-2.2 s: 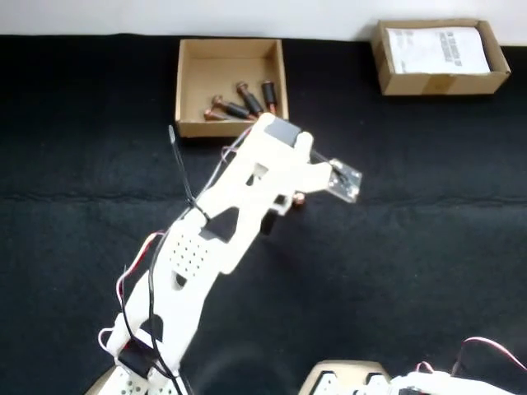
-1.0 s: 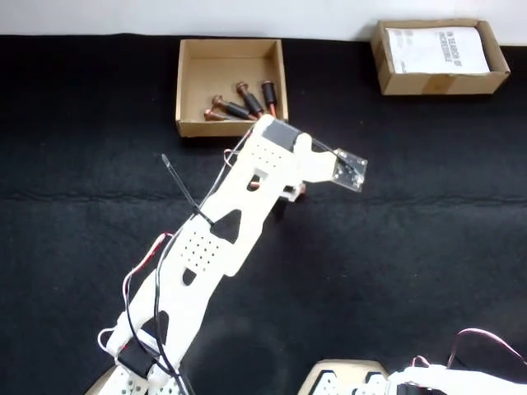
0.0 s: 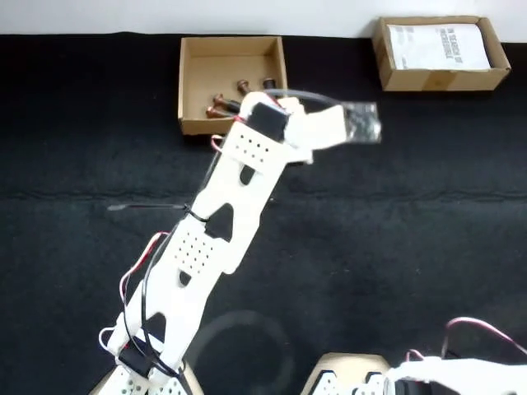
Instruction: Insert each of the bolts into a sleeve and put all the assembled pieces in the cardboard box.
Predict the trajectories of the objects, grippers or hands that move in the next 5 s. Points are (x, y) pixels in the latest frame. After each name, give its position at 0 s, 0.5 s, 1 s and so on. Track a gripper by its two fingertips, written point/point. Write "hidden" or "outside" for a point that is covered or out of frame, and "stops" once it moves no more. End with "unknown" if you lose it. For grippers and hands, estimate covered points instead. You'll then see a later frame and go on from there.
copper bolt: hidden hidden hidden hidden (158, 170) (189, 162) (219, 153) (254, 152) (292, 156) (314, 141) (314, 143)
black sleeve: hidden hidden hidden hidden (325, 170) (312, 176) (299, 182) (294, 184) (295, 183) hidden hidden
left gripper: (278, 149)/(278, 160) (245, 103)/(255, 111) (213, 123)/(227, 130) (181, 142)/(199, 149) (148, 162)/(170, 169) (176, 149)/(199, 154) (204, 135)/(227, 139) (241, 134)/(264, 139) (286, 140)/(306, 148) (311, 120)/(332, 132) (311, 121)/(332, 133)
right gripper: outside outside outside outside (306, 169)/(334, 170) (295, 174)/(321, 172) (284, 180)/(308, 174) stops

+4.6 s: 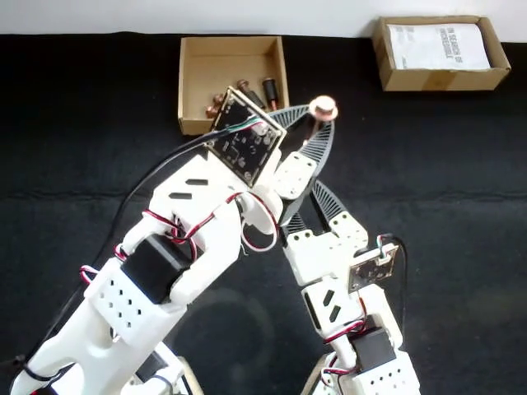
copper bolt: (314, 132) (315, 146) (315, 152) (310, 172) (306, 183) (316, 173) (310, 119) hidden hidden hidden hidden
black sleeve: hidden hidden hidden hidden (306, 185) (316, 175) (310, 122) hidden hidden hidden hidden
left gripper: (310, 109)/(332, 121) (311, 124)/(332, 137) (310, 132)/(331, 145) (303, 160)/(322, 170) (254, 216)/(274, 223) (173, 243)/(183, 244) (172, 232)/(180, 232) (160, 230)/(169, 230) (142, 233)/(150, 235) stops
right gripper: (281, 181)/(303, 174) (282, 181)/(304, 174) (294, 177)/(317, 172) (294, 177)/(317, 172) (292, 178)/(317, 174) (301, 166)/(329, 161) (296, 114)/(322, 111) (272, 96)/(295, 92) (235, 100)/(253, 92) (226, 110)/(237, 97) (224, 114)/(238, 85)

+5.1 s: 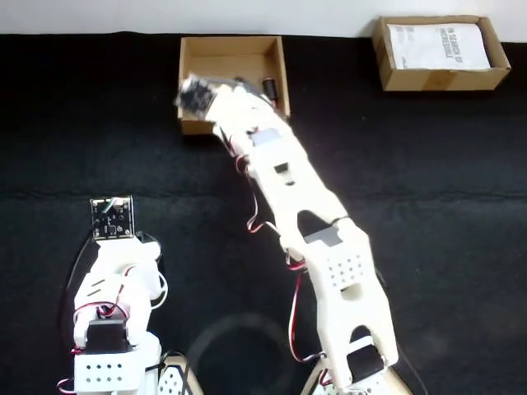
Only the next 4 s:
left gripper: (138, 234)/(147, 235) (138, 234)/(147, 235) (138, 234)/(147, 235) (138, 235)/(147, 237) (138, 237)/(147, 239) (141, 244)/(149, 245) (143, 251)/(152, 253) (143, 251)/(152, 253) (143, 269)/(152, 270)
right gripper: (224, 114)/(239, 81) (232, 114)/(255, 89) (247, 149)/(270, 133) (283, 198)/(301, 188) (335, 242)/(347, 237) (351, 266)/(361, 263) (358, 285)/(368, 283) (327, 284)/(337, 279) (320, 283)/(331, 278)

